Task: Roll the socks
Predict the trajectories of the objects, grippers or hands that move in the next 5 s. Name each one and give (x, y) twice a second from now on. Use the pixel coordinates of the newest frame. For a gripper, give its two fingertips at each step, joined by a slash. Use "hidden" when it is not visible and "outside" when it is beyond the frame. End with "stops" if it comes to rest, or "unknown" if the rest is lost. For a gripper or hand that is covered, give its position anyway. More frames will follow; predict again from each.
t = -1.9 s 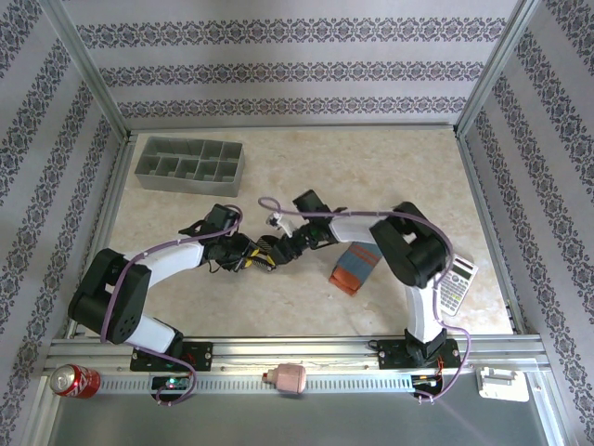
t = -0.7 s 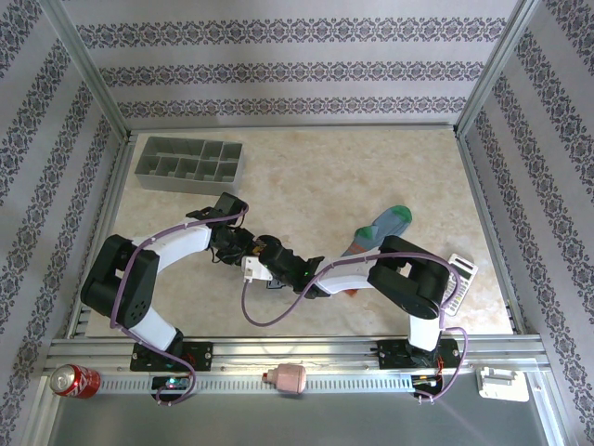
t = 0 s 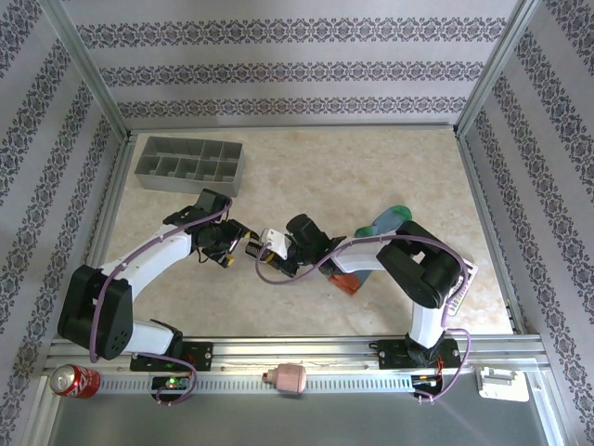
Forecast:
black striped socks: (261, 250) (265, 248) (268, 248) (269, 250) (266, 249) (263, 249) (261, 252) (261, 251) (263, 251) (249, 212) (229, 176)
robot's left gripper: (234, 256)/(246, 238) (252, 255)/(262, 239) (260, 252)/(269, 241) (261, 254)/(267, 247) (260, 254)/(267, 246) (255, 256)/(267, 243) (255, 257)/(266, 240) (256, 257)/(264, 243) (258, 252)/(263, 246) (250, 212)/(252, 208) (213, 164)/(217, 159)
robot's right gripper: (270, 260)/(270, 259) (272, 257)/(273, 256) (275, 253)/(275, 252) (286, 265)/(293, 256) (271, 268)/(277, 247) (272, 254)/(273, 249) (267, 254)/(269, 250) (266, 257)/(268, 253) (267, 258)/(269, 256) (284, 225)/(295, 215) (301, 195)/(321, 181)

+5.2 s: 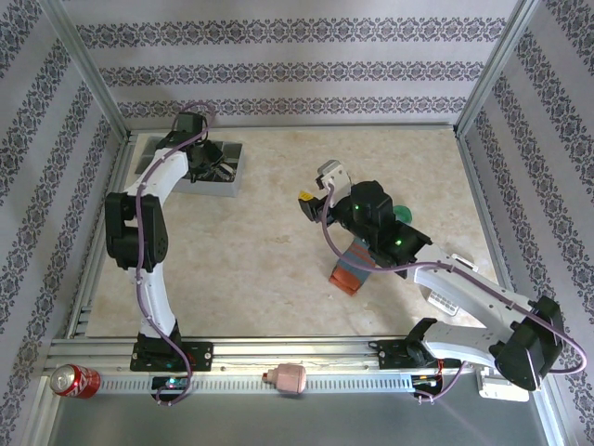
blue socks with green toes and orange cuffs: (370, 249) (370, 249) (370, 249) (370, 249) (370, 249) (370, 249) (338, 245) (292, 236) (285, 232) (286, 229) (284, 234)
robot's left gripper: (215, 164)/(218, 161) (214, 165)/(219, 162) (220, 169)/(226, 168) (216, 172)/(235, 167) (229, 164)/(240, 160) (314, 233)/(322, 232) (258, 222)/(266, 218) (239, 247)/(247, 241) (230, 274)/(238, 264) stops
robot's right gripper: (303, 193)/(323, 178) (306, 203)/(326, 188) (308, 208)/(328, 194) (307, 208)/(327, 193) (327, 201)/(346, 193) (367, 232)/(383, 239) (296, 228)/(310, 233) (271, 231)/(286, 222) (282, 294)/(282, 269) (270, 274)/(270, 271) (266, 275)/(266, 274)

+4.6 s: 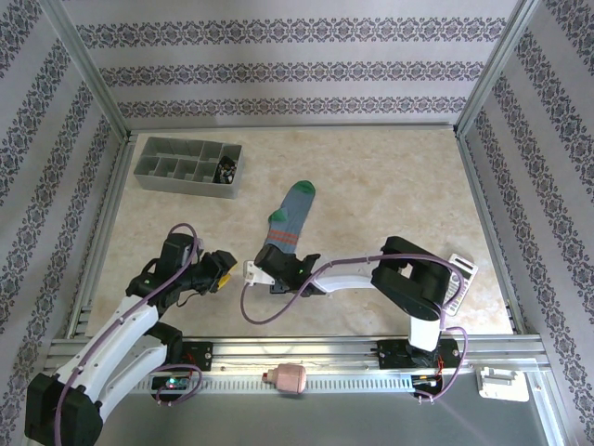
blue socks with green toes and orange cuffs: (287, 229) (284, 235) (282, 239) (282, 240) (283, 239) (283, 237) (284, 233) (283, 233) (283, 237) (282, 242) (281, 245)
robot's left gripper: (229, 274)/(236, 263) (231, 274)/(238, 264) (241, 267)/(245, 261) (258, 259)/(259, 256) (258, 263)/(258, 263) (256, 264)/(256, 264) (250, 260)/(255, 253) (252, 270)/(260, 256) (259, 275)/(266, 261) (263, 271)/(263, 270) (259, 276)/(259, 276)
robot's right gripper: (272, 270)/(272, 269) (265, 274)/(265, 274) (269, 264)/(270, 264) (271, 264)/(271, 263) (273, 266)/(279, 258) (275, 278)/(277, 258) (274, 267)/(274, 266) (275, 267)/(276, 267) (271, 270)/(271, 269) (270, 274)/(270, 273) (275, 291)/(279, 272)

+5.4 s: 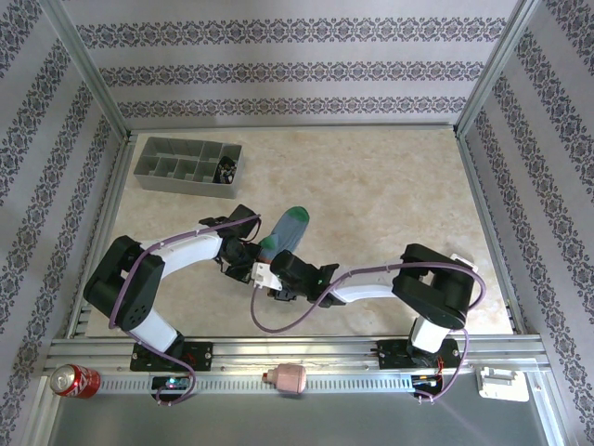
blue socks with green toes and orange cuffs: (281, 244) (280, 242) (278, 240) (279, 239) (281, 238) (283, 238) (284, 238) (284, 237) (284, 237) (287, 235) (290, 235)
robot's left gripper: (259, 276)/(260, 275) (258, 276)/(259, 274) (244, 268)/(251, 250) (251, 268)/(257, 256) (257, 269)/(264, 258) (264, 262)/(266, 259) (265, 263)/(267, 260) (265, 263)/(267, 261) (243, 264)/(254, 247) (242, 263)/(251, 249) (262, 258)/(271, 245)
robot's right gripper: (271, 285)/(274, 269) (271, 276)/(271, 275) (272, 271)/(272, 271) (276, 268)/(276, 268) (277, 267)/(277, 267) (278, 267)/(279, 267) (286, 279)/(293, 260) (275, 270)/(276, 259) (276, 263)/(276, 262) (277, 261)/(277, 261) (282, 258)/(282, 258)

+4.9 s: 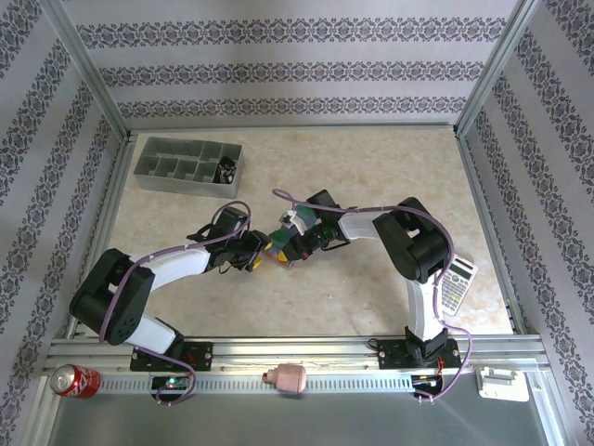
robot's left gripper: (261, 258)/(269, 246) (269, 257)/(274, 251) (266, 263)/(266, 263) (264, 264)/(265, 263) (255, 265)/(262, 255) (243, 259)/(249, 241) (262, 259)/(269, 245) (271, 258)/(277, 248) (267, 261)/(268, 260) stops
robot's right gripper: (281, 258)/(281, 258) (282, 257)/(283, 257) (285, 273)/(291, 265) (276, 281)/(281, 260) (273, 266)/(273, 265) (279, 261)/(280, 260) (282, 257)/(283, 256) (283, 257)/(283, 257) (278, 270)/(283, 259) (275, 276)/(278, 256) (271, 264)/(272, 262)

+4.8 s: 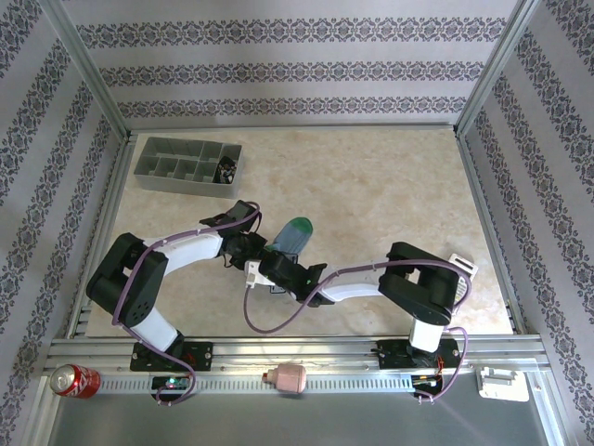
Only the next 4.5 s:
blue socks with green toes and orange cuffs: (285, 244) (284, 240) (283, 237) (283, 235) (293, 237) (296, 237) (296, 237) (296, 237) (288, 243) (280, 249)
robot's left gripper: (266, 263)/(266, 262) (253, 266)/(259, 254) (242, 263)/(249, 244) (252, 258)/(259, 243) (263, 253)/(272, 238) (275, 249)/(284, 237) (272, 247)/(284, 233) (274, 253)/(284, 243) (264, 264)/(264, 263) (256, 270)/(257, 268)
robot's right gripper: (271, 268)/(273, 257) (265, 271)/(265, 270) (273, 262)/(273, 261) (276, 257)/(276, 257) (284, 252)/(284, 252) (287, 250)/(287, 250) (287, 250)/(287, 250) (287, 250)/(287, 250) (272, 266)/(275, 263) (272, 296)/(276, 274)

